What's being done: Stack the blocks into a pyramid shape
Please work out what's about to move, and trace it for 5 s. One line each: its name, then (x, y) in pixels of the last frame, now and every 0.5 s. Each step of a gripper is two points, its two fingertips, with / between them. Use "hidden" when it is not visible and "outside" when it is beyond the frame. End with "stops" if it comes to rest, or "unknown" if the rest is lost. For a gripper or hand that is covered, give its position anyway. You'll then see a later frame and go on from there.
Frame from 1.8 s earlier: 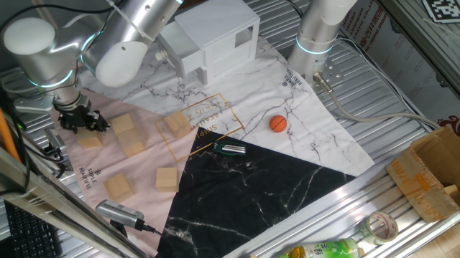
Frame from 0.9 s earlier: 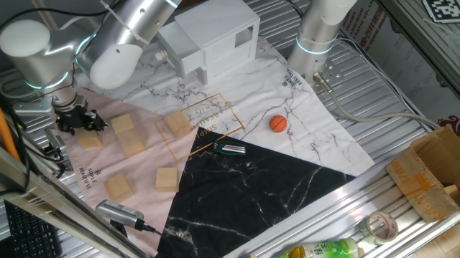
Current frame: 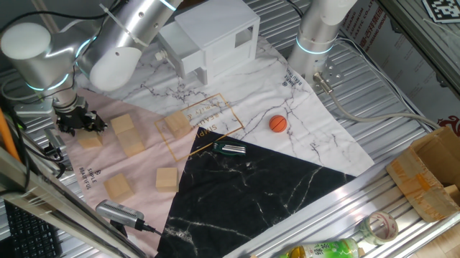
wooden block: (89, 138) (88, 137) (88, 137) (88, 137) (89, 134) (90, 129) (91, 124) (95, 121) (100, 118) (106, 116) (118, 117)
gripper: (102, 134)/(77, 135) (100, 135)/(81, 135) (100, 135)/(82, 135) (99, 136)/(81, 136) (99, 133)/(81, 132) (101, 128)/(82, 127) (102, 125)/(84, 121) (105, 122)/(89, 115) (108, 120)/(95, 111) (112, 119)/(102, 107) (122, 121)/(114, 107)

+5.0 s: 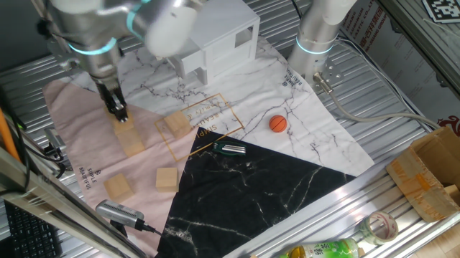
wooden block: (118, 117) (121, 125) stops
gripper: (122, 121)/(114, 107) (124, 130)/(117, 116) (124, 129)/(118, 115) (122, 131)/(117, 116) (123, 132)/(118, 117) stops

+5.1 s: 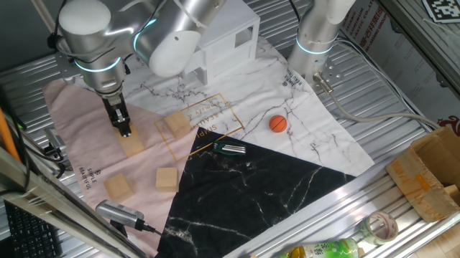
gripper: (126, 134)/(119, 118) (128, 135)/(117, 113) (132, 129)/(121, 105) (142, 127)/(131, 102) (158, 124)/(147, 100) (168, 123)/(157, 100) (168, 123)/(156, 100) (168, 123)/(155, 100) (168, 121)/(157, 103) (168, 121)/(157, 104) (174, 123)/(163, 105)

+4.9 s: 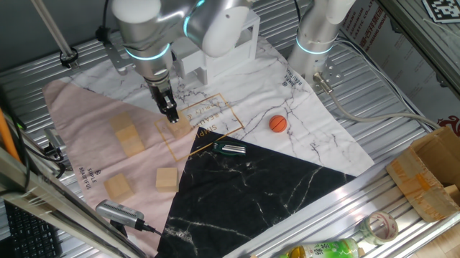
gripper: (173, 122)/(162, 104) (178, 123)/(167, 106) (180, 128)/(170, 110) (182, 128)/(171, 111) (183, 129)/(169, 108) (183, 129)/(170, 107) (182, 129)/(169, 108) (181, 130)/(168, 109) (182, 132)/(168, 112) stops

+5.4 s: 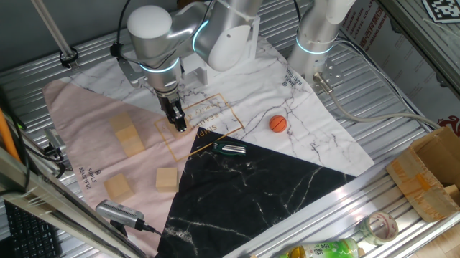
wooden block: (180, 125) (180, 125) (179, 126) (178, 127) (178, 129) (173, 138) (166, 145) (157, 151) (148, 156) (145, 156) (141, 157)
gripper: (181, 131)/(170, 115) (179, 130)/(172, 118) (180, 130)/(172, 117) (180, 129)/(173, 117) (179, 133)/(171, 120) (174, 143)/(167, 130) (170, 149)/(162, 135) (160, 155)/(151, 141) (153, 161)/(142, 149) (154, 160)/(138, 152) (152, 159)/(134, 157)

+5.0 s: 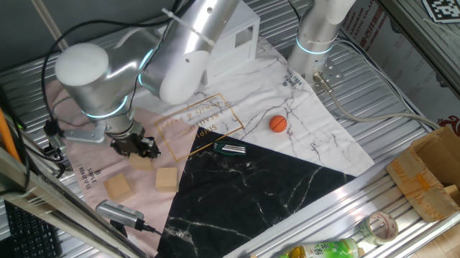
wooden block: (141, 157) (137, 166) (137, 167) (137, 166) (138, 166) (140, 164) (141, 162) stops
gripper: (152, 159)/(134, 157) (148, 162)/(130, 165) (148, 163)/(129, 168) (147, 162)/(129, 168) (148, 160)/(130, 168) (149, 158)/(132, 166) (148, 157)/(131, 165) (148, 154)/(131, 162) stops

